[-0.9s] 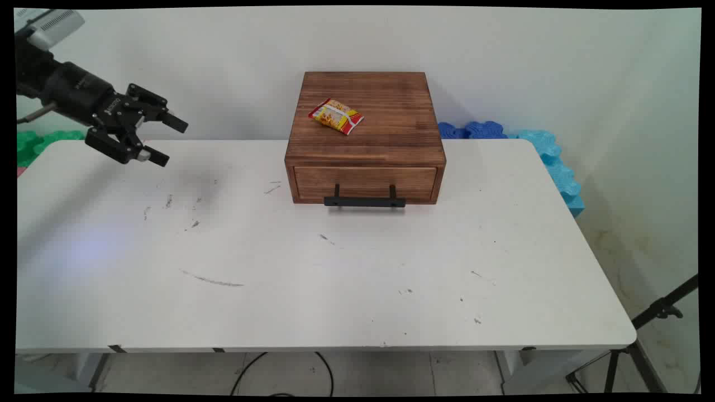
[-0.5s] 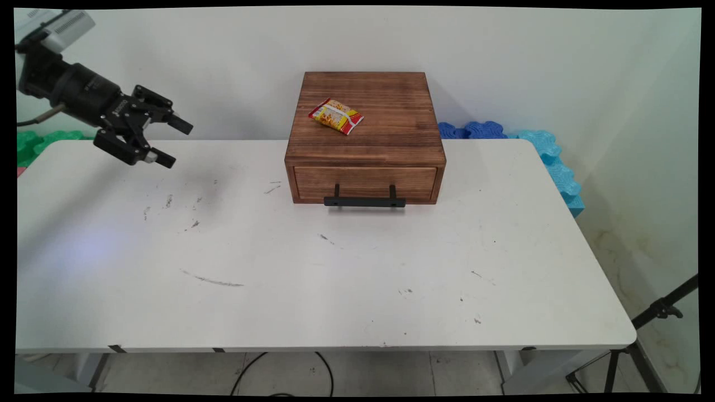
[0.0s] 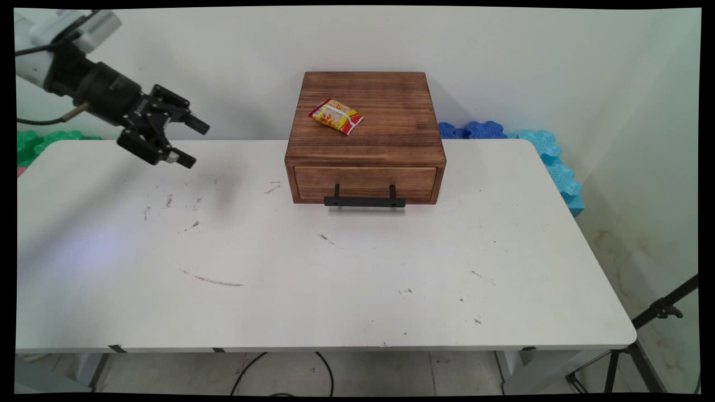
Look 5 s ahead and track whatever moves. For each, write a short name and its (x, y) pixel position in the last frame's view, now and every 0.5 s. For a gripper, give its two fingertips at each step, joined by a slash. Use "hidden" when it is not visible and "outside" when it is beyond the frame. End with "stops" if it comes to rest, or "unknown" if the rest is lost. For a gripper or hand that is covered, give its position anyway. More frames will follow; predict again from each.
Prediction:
black two-finger gripper: (207, 130)/(192, 163) (245, 130)/(237, 163) (282, 139)/(280, 174) (313, 153)/(313, 189) (335, 169)/(335, 205) (353, 183)/(354, 220) (359, 189)/(361, 224) (365, 195)/(367, 228) (367, 200)/(370, 233) (367, 204)/(369, 237) (366, 209)/(368, 243)

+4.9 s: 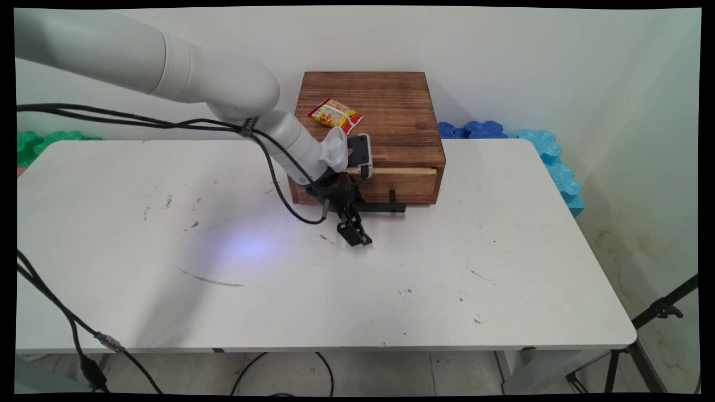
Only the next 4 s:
wooden drawer with black handle: (365, 186) (366, 191) (366, 196) (366, 201) (367, 207) (368, 215) (369, 224) (369, 232) (369, 238)
black two-finger gripper: (366, 208)/(369, 241) (365, 218)/(367, 253) (364, 229)/(366, 266) (363, 240)/(366, 279) (361, 253)/(365, 294) (359, 270)/(364, 313) (355, 288)/(361, 333) (351, 306)/(354, 353) (347, 318)/(350, 369)

